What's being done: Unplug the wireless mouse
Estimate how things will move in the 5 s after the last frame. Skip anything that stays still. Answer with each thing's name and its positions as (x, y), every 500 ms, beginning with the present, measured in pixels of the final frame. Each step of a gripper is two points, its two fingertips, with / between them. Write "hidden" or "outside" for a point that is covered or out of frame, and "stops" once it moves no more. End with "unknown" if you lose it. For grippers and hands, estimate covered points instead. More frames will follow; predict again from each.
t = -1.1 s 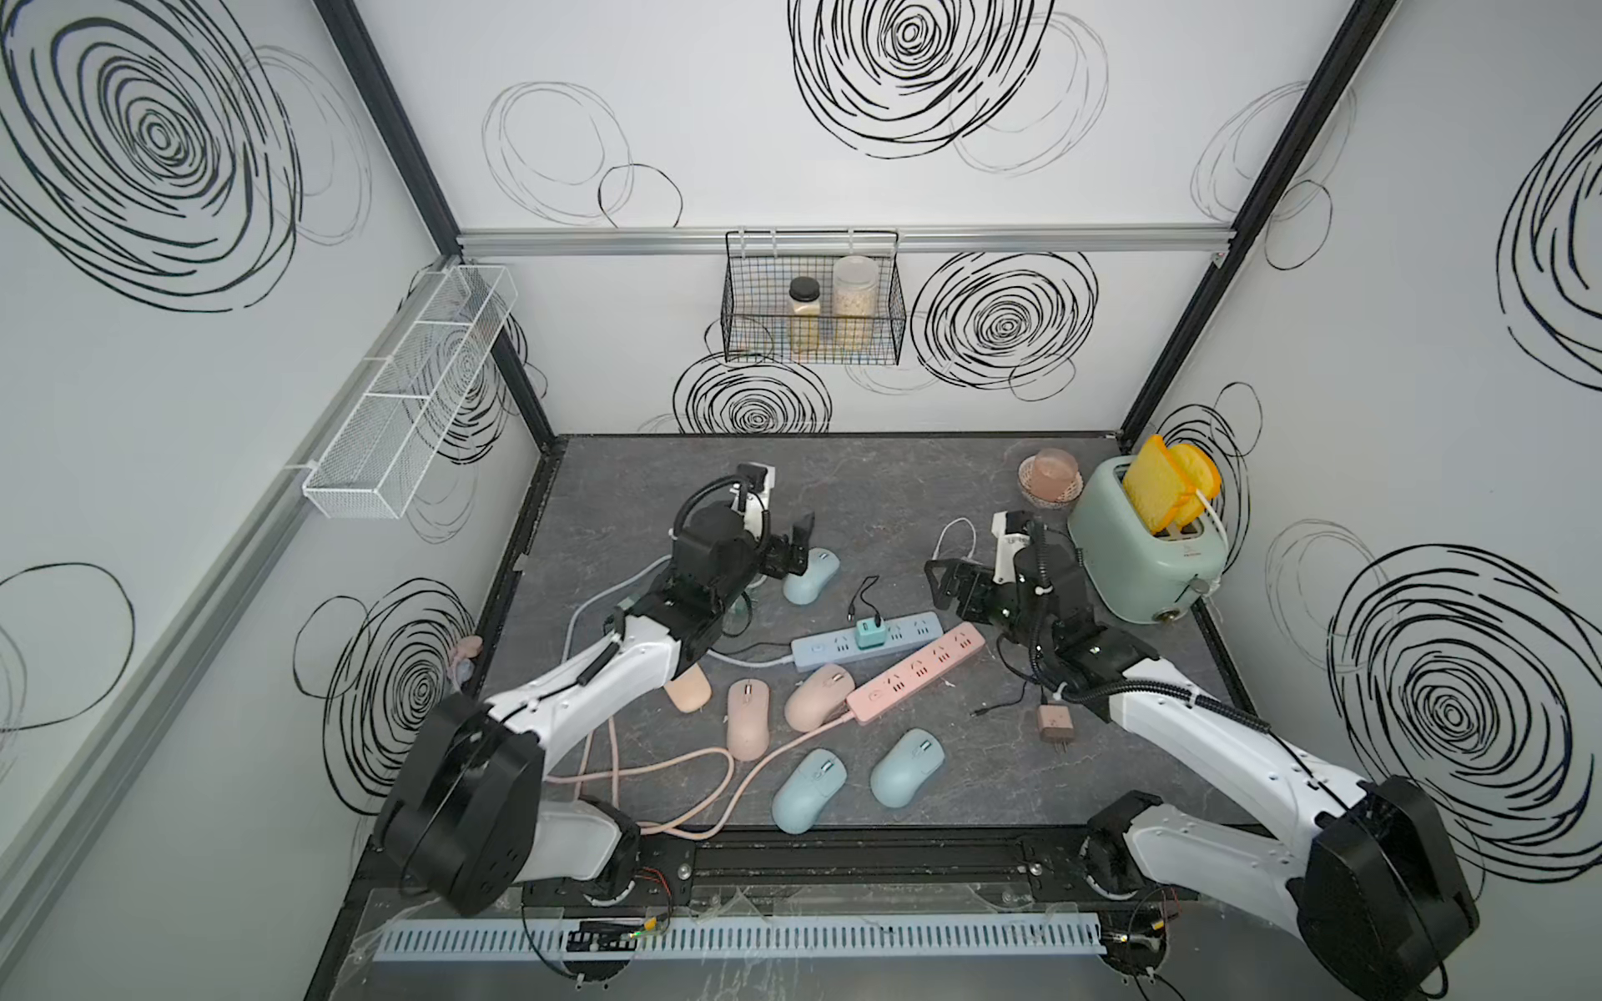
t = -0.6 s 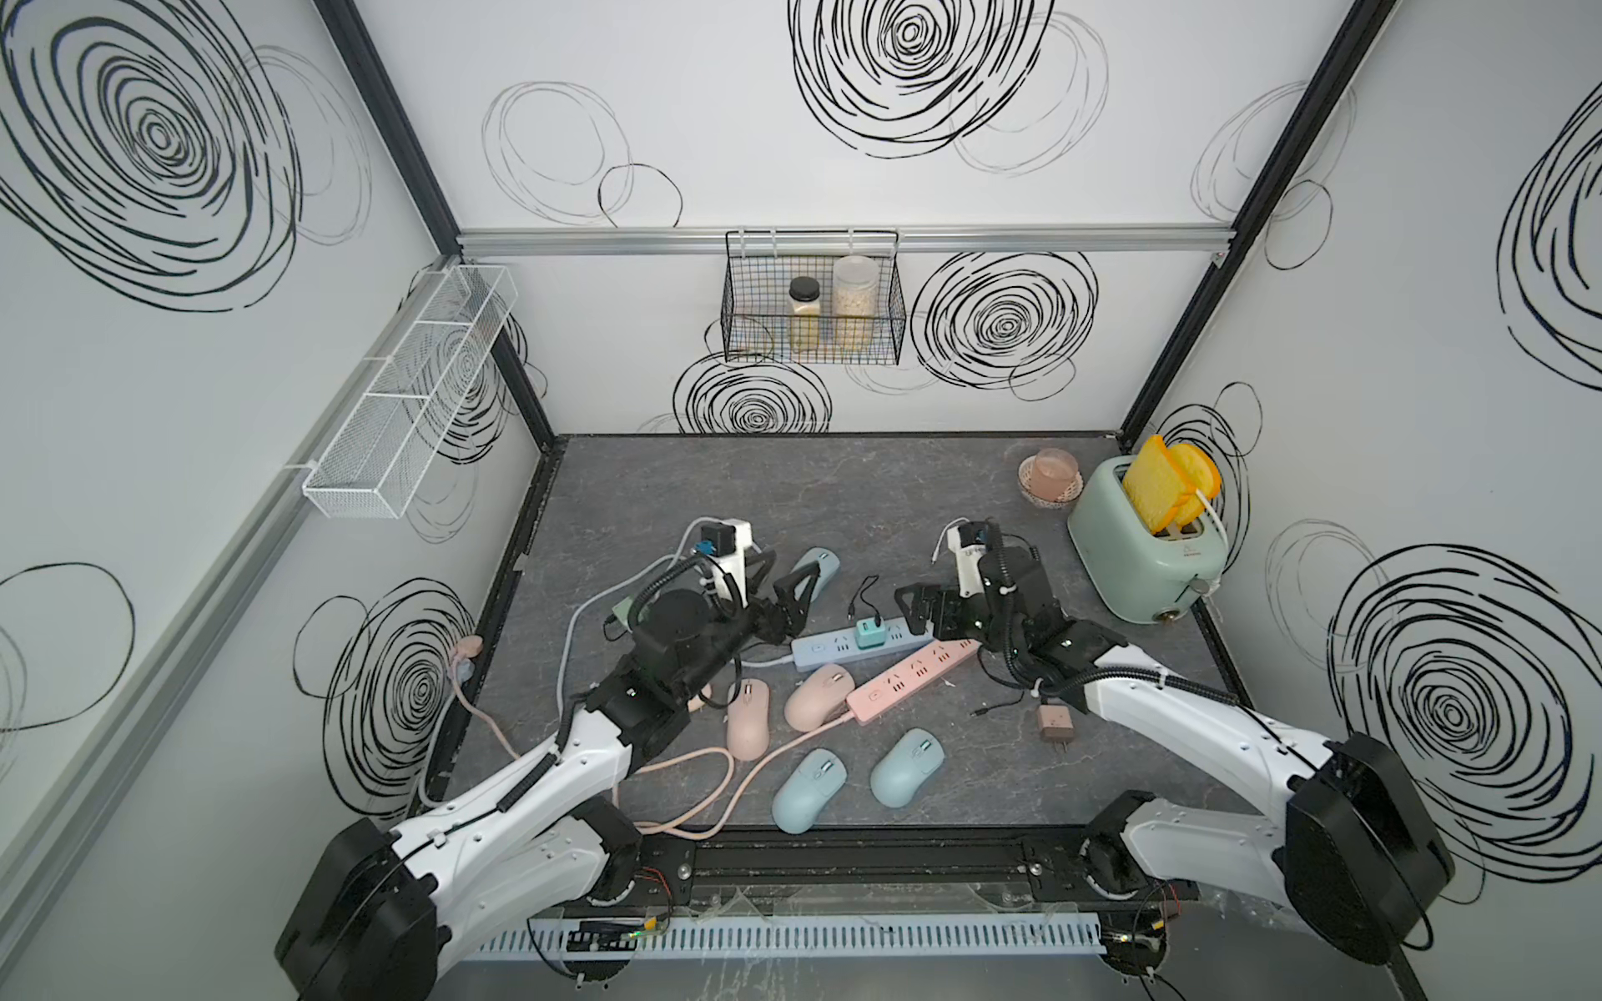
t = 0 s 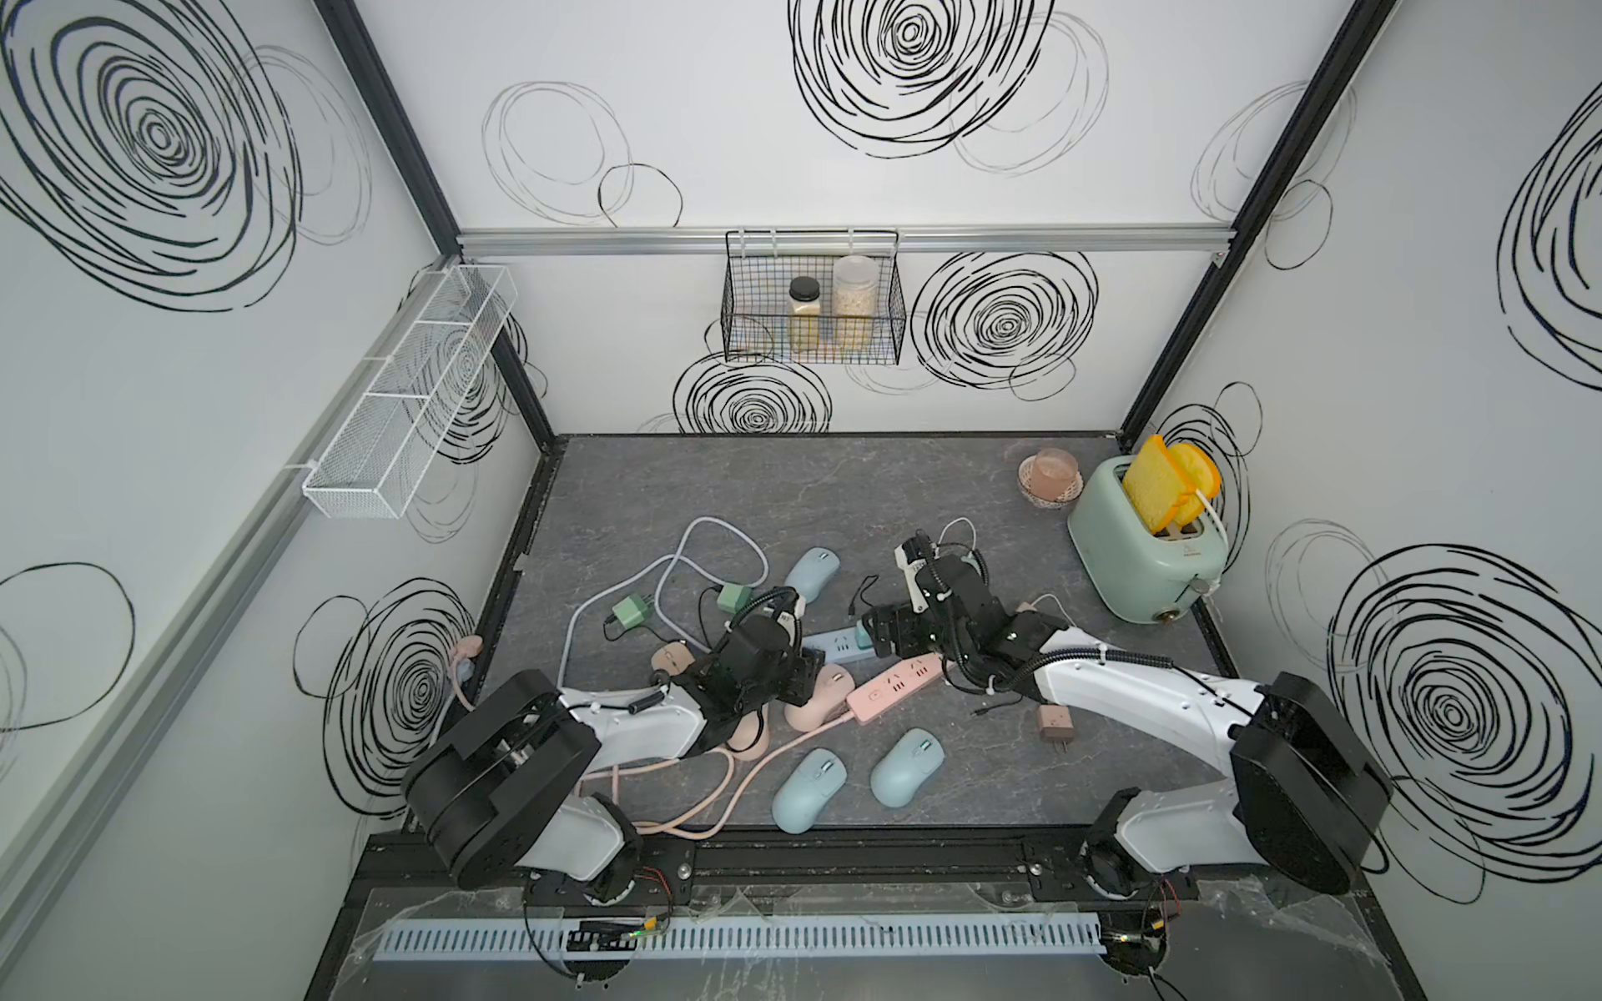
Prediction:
teal USB charger with black cable: (869, 633) hidden hidden hidden hidden hidden hidden hidden hidden hidden (861, 576)
robot's left gripper: (796, 651)/(823, 659) (804, 645)/(831, 653) (810, 642)/(836, 650) (818, 632)/(843, 640) (820, 632)/(845, 640) (823, 629)/(848, 637) (825, 626)/(850, 634) (826, 626)/(852, 635) (804, 592)/(855, 608) (764, 563)/(821, 576) (722, 551)/(782, 557)
robot's right gripper: (863, 621)/(915, 608) (852, 636)/(901, 621) (856, 635)/(879, 626) (848, 628)/(872, 618) (857, 627)/(881, 619) (859, 625)/(884, 618) (858, 622)/(882, 616) (840, 583)/(866, 580) (858, 553)/(881, 553) (845, 573)/(876, 571) (865, 517)/(919, 515)

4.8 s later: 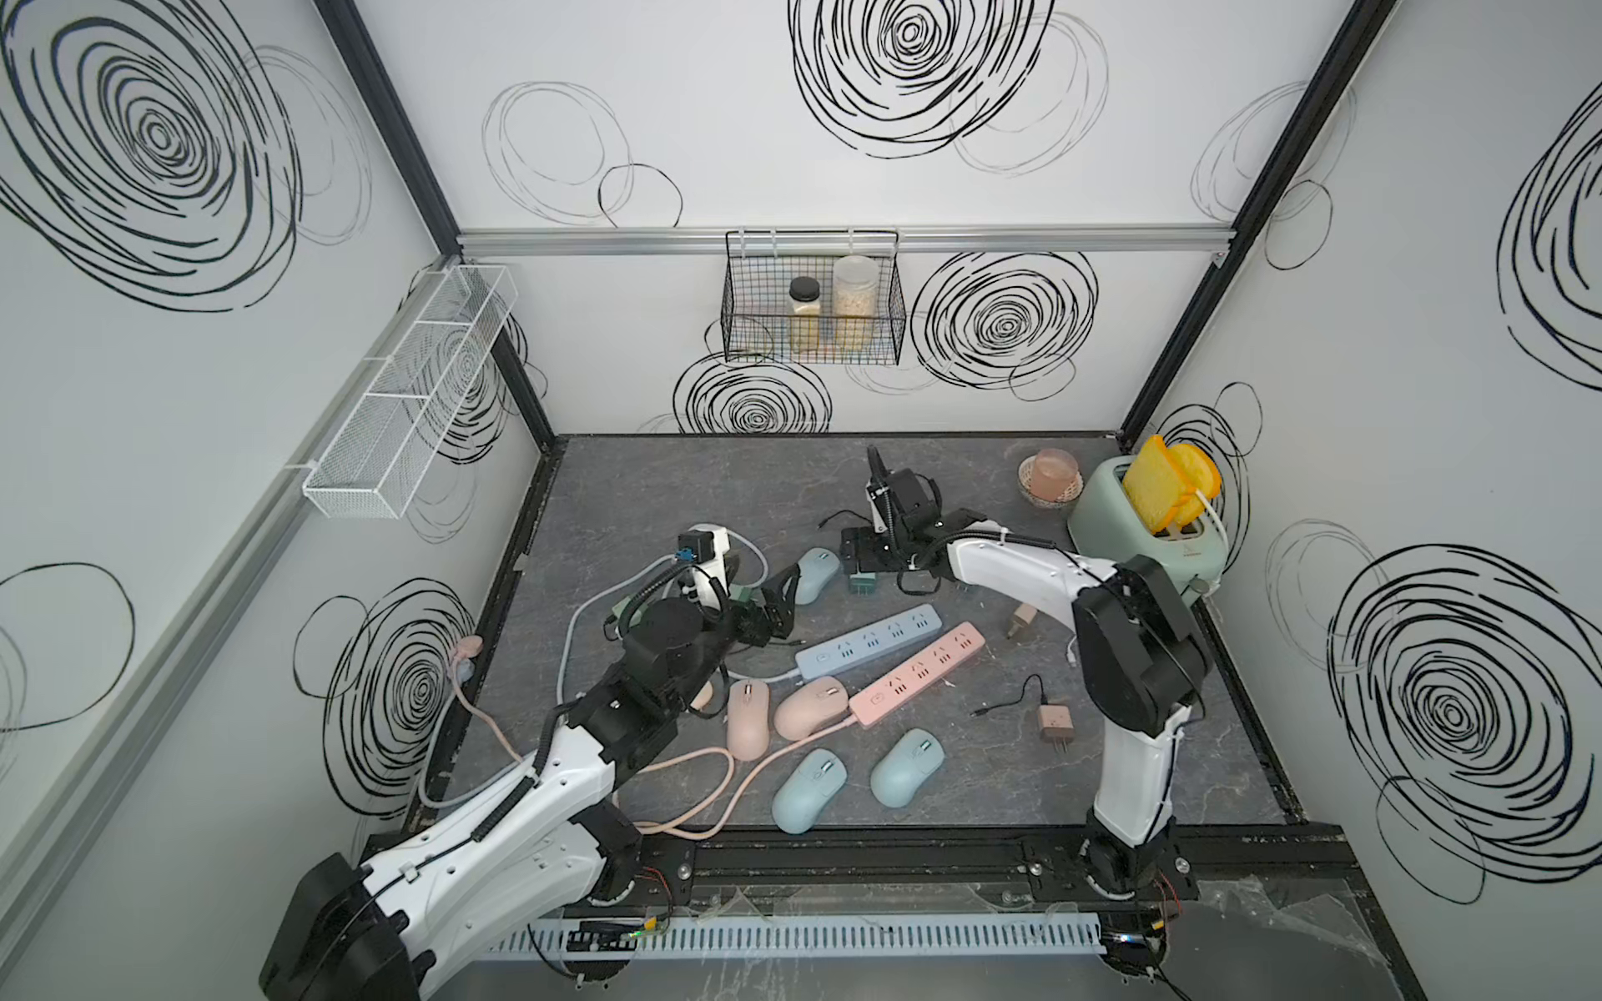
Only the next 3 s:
robot's left gripper: (737, 559)/(795, 566) (670, 537)/(728, 531) (603, 560)/(663, 552) (634, 575)/(693, 577) stops
robot's right gripper: (842, 551)/(893, 548) (914, 532)/(974, 534) (959, 548)/(1019, 558) (1007, 554)/(1067, 569) (1064, 576)/(1130, 596) (1036, 575)/(1099, 581) (1037, 569)/(1101, 575)

